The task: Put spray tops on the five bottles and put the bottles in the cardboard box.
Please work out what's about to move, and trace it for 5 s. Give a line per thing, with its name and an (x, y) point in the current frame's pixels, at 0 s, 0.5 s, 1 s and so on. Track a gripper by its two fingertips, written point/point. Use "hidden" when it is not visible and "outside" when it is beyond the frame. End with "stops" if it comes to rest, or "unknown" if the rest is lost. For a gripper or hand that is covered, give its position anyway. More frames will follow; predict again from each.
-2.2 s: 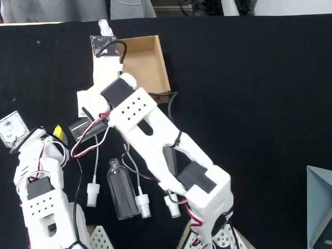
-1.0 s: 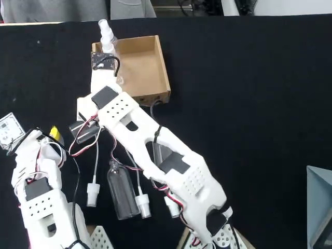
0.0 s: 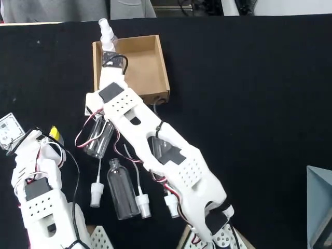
clear plastic bottle: (103, 133) (104, 135) (101, 137) (99, 139) (104, 140) (106, 140) (106, 140) (105, 140) (104, 141) stops
white spray top with tube: (98, 181) (98, 181) (98, 181) (102, 181) (109, 181) stops
right gripper: (99, 119)/(118, 121) (101, 121)/(119, 126) (98, 122)/(116, 127) (93, 124)/(112, 126) (93, 129)/(113, 125) (94, 133)/(114, 126) (94, 134)/(114, 128) (93, 135)/(114, 129) (92, 136)/(113, 130) (91, 136)/(112, 130) (90, 135)/(110, 128)

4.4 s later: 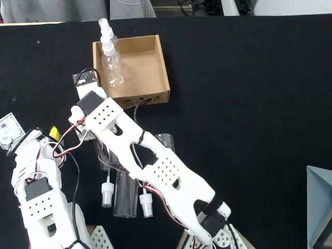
clear plastic bottle: (104, 142) (102, 141) (101, 141) (100, 139) (102, 136) (108, 130) (128, 119) (147, 109) (158, 115) (156, 109) (157, 108)
left gripper: (54, 126)/(51, 129) (54, 126)/(51, 129) (54, 126)/(51, 129) (54, 126)/(51, 129) (56, 126)/(53, 128) (61, 125)/(58, 127) (61, 125)/(58, 127) (61, 125)/(58, 127) stops
right gripper: (92, 136)/(112, 131) (90, 135)/(110, 129) (88, 134)/(109, 127) (87, 131)/(108, 123) (86, 126)/(109, 118) (89, 118)/(115, 110) (111, 106)/(137, 101) (132, 96)/(160, 93) (143, 101)/(172, 97) (142, 100)/(172, 94) (142, 101)/(172, 92)

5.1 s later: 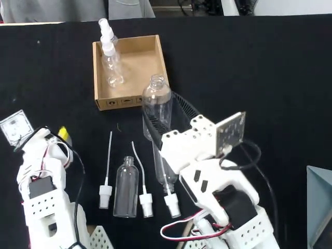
clear plastic bottle: (157, 108) (163, 105) (168, 102) (171, 101) (171, 101) (171, 101) (174, 100) (177, 99) stops
white spray top with tube: (107, 181) (107, 181) (107, 181) (107, 181) (106, 182) (99, 184) (93, 186) (89, 187) (89, 187) (88, 188) (87, 189)
left gripper: (64, 127)/(61, 129) (83, 135)/(80, 135) (101, 143)/(99, 141) (113, 150)/(111, 147) (110, 156)/(108, 152) (92, 155)/(91, 152) (75, 159)/(73, 156) (67, 165)/(65, 162) (73, 165)/(72, 161) (75, 169)/(74, 164) (76, 173)/(75, 168)
right gripper: (143, 101)/(172, 92) (148, 99)/(177, 90) (154, 97)/(183, 88) (158, 96)/(186, 87) (158, 96)/(186, 87) (158, 96)/(186, 87) (161, 95)/(189, 86) (165, 94)/(194, 85) stops

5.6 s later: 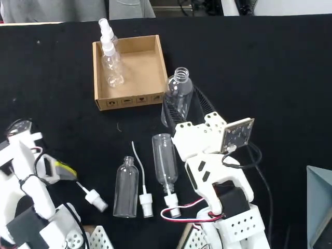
left gripper: (77, 177)/(76, 173) (75, 183)/(71, 168) (75, 189)/(72, 168) (81, 190)/(84, 169) (87, 190)/(95, 175) (84, 195)/(97, 182) (82, 204)/(99, 190) (90, 209)/(103, 193) (95, 210)/(104, 196) (100, 212)/(107, 198) (100, 210)/(107, 199)

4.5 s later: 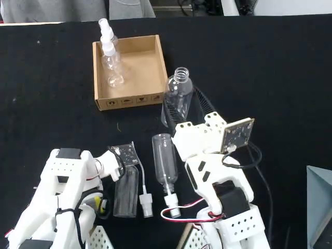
white spray top with tube: (84, 193) hidden hidden hidden hidden hidden hidden hidden hidden (85, 152) (87, 143)
left gripper: (100, 212)/(107, 198) (100, 210)/(107, 199) (100, 208)/(107, 200) (101, 203)/(106, 196) (101, 200)/(105, 195) (98, 192)/(102, 186) (96, 189)/(101, 183) (97, 178)/(100, 171) (100, 158)/(98, 153) (104, 137)/(96, 134) (105, 118)/(94, 116)

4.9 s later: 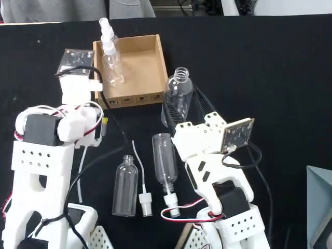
clear plastic bottle: (177, 99) (177, 99) (177, 99) (177, 99) (178, 99) (179, 100) (180, 101) (177, 103) (172, 105) (167, 106) (168, 107)
white spray top with tube: (86, 146) (95, 129) (102, 115) (104, 106) (104, 103) (103, 102) (101, 101) (95, 100) (81, 98) (69, 95) (64, 94)
left gripper: (105, 122)/(94, 120) (108, 102)/(97, 101) (110, 88)/(98, 88) (110, 83)/(95, 85) (108, 81)/(93, 83) (106, 82)/(89, 84) (104, 83)/(86, 86) (95, 84)/(78, 88) (75, 82)/(62, 87) (58, 80)/(48, 86) (52, 79)/(43, 86)
right gripper: (165, 94)/(193, 85) (165, 94)/(193, 85) (165, 94)/(193, 85) (165, 94)/(193, 85) (165, 94)/(194, 85) (167, 97)/(196, 87) (167, 99)/(197, 88) (164, 101)/(193, 90) (158, 103)/(186, 91) (154, 105)/(180, 92) (153, 107)/(180, 93)

